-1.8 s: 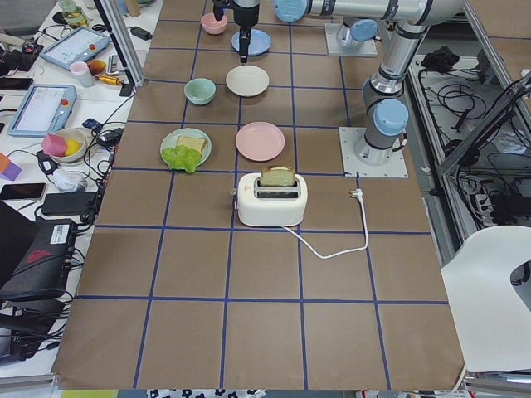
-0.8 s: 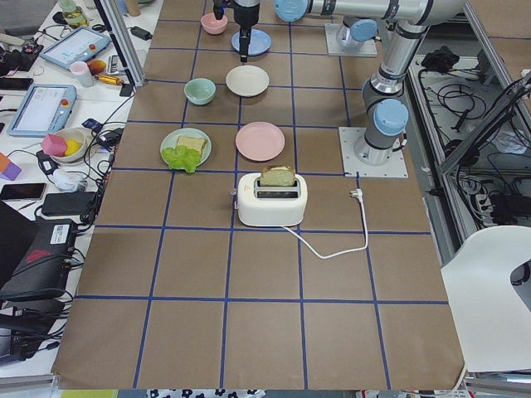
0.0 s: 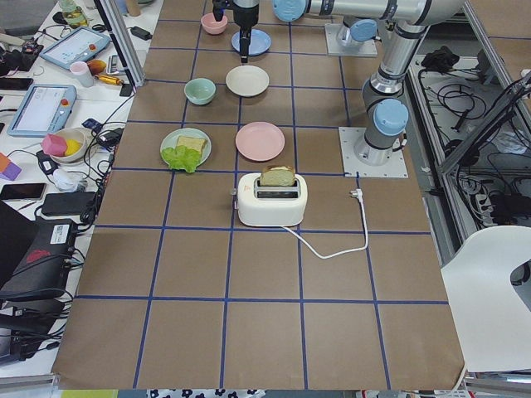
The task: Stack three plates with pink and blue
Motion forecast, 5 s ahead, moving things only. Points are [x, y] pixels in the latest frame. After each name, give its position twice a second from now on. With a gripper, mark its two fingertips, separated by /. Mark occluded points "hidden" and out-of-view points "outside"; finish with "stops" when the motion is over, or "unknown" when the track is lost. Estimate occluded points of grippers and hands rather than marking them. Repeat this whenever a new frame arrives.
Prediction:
pink plate: [260, 141] [260, 141] [260, 141] [260, 141] [257, 140] [254, 139] [251, 123] [249, 101] [247, 80] stops
robot's left gripper: [245, 63]/[247, 46] [249, 79]/[250, 62] [255, 111]/[256, 95] [262, 127]/[263, 112] [261, 128]/[262, 122] [256, 124]/[256, 122] [243, 91]/[243, 90] [243, 61]/[243, 60] [244, 57]/[244, 56] [248, 61]/[247, 57] [241, 56]/[240, 44]
robot's right gripper: outside outside outside outside outside [250, 4]/outside [252, 15]/[253, 6] [252, 22]/[252, 13] [255, 28]/[254, 20] [255, 33]/[254, 24] [254, 33]/[254, 26]

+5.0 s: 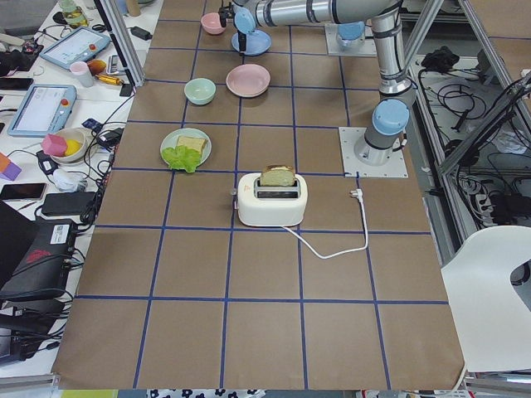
blue plate: [251, 42] [251, 42] [251, 42] [251, 42] [250, 40] [247, 33] [244, 27] [241, 33] [239, 41] [240, 49] [242, 56]
robot's left gripper: [242, 56]/[241, 45] [230, 60]/[228, 46] [237, 59]/[234, 44] [237, 52]/[236, 35] [240, 56]/[239, 39] [239, 59]/[239, 42] [240, 59]/[241, 42] stops
robot's right gripper: [254, 33]/[254, 26] [254, 33]/[254, 27] [253, 34]/[253, 28] [252, 32]/[252, 29] [252, 30]/[252, 30] [249, 24]/[249, 23] [246, 18]/[246, 17] [243, 22]/[243, 21] [243, 30]/[243, 29] [245, 36]/[245, 36] [248, 44]/[248, 44]

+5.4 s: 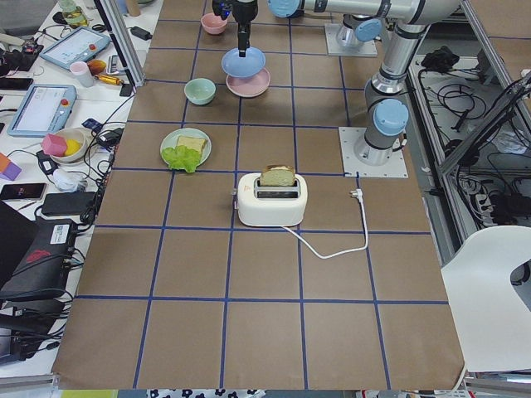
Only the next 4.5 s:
blue plate: [243, 62] [244, 66] [245, 71] [246, 74] [246, 76] stops
robot's right gripper: [249, 49]/[249, 49] [251, 55]/[251, 55] [252, 60]/[252, 60] [252, 61]/[252, 61] [252, 63]/[253, 62] [252, 65]/[252, 65] [251, 65]/[251, 65] [252, 65]/[252, 64] [250, 64]/[252, 62] [246, 58]/[248, 54]

